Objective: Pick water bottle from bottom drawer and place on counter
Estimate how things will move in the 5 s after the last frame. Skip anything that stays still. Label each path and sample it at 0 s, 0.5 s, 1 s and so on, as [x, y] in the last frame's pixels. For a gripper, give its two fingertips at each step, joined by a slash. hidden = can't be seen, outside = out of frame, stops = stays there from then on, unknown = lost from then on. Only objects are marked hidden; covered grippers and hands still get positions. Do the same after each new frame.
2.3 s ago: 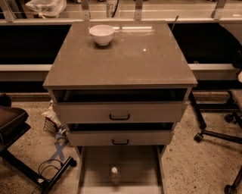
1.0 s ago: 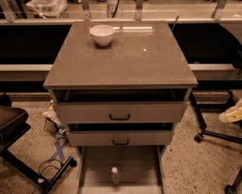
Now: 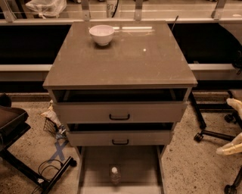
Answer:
robot gripper: [217, 152]/[227, 100] [207, 154]/[217, 104] [194, 162]/[203, 115] [182, 172]/[190, 127] [176, 179]/[183, 135] [170, 186]/[175, 144] [157, 190]/[162, 149] [142, 192]/[146, 154] [129, 192]/[132, 157] [120, 192]/[121, 158] [110, 189]/[111, 161]

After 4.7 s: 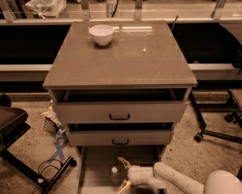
clear plastic water bottle: [115, 176] [114, 176] [112, 176] [113, 177] [116, 178] [122, 172] [128, 166] [128, 148] [131, 123] [130, 100] [132, 82]
robot gripper: [117, 192]/[118, 158] [108, 185]/[109, 164] [106, 180]/[107, 168] [107, 181]/[107, 169] [109, 182]/[110, 169] [114, 175]/[116, 161] [119, 167]/[121, 154] [118, 147]/[123, 134] [119, 119]/[127, 105] [116, 94]/[127, 80] [118, 75]/[129, 62]

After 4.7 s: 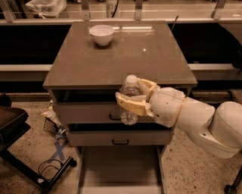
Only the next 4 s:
clear plastic water bottle: [130, 100] [133, 73] [133, 54] [133, 39] [132, 23] [138, 31] [141, 36] [143, 40] [143, 40]
robot gripper: [116, 94]/[127, 80] [119, 66]/[130, 52] [120, 46]/[130, 34] [120, 30]/[130, 21] [121, 14]/[130, 8] [127, 22]/[135, 15] [132, 28]/[139, 21] [134, 31]/[141, 25] [134, 31]/[141, 25]

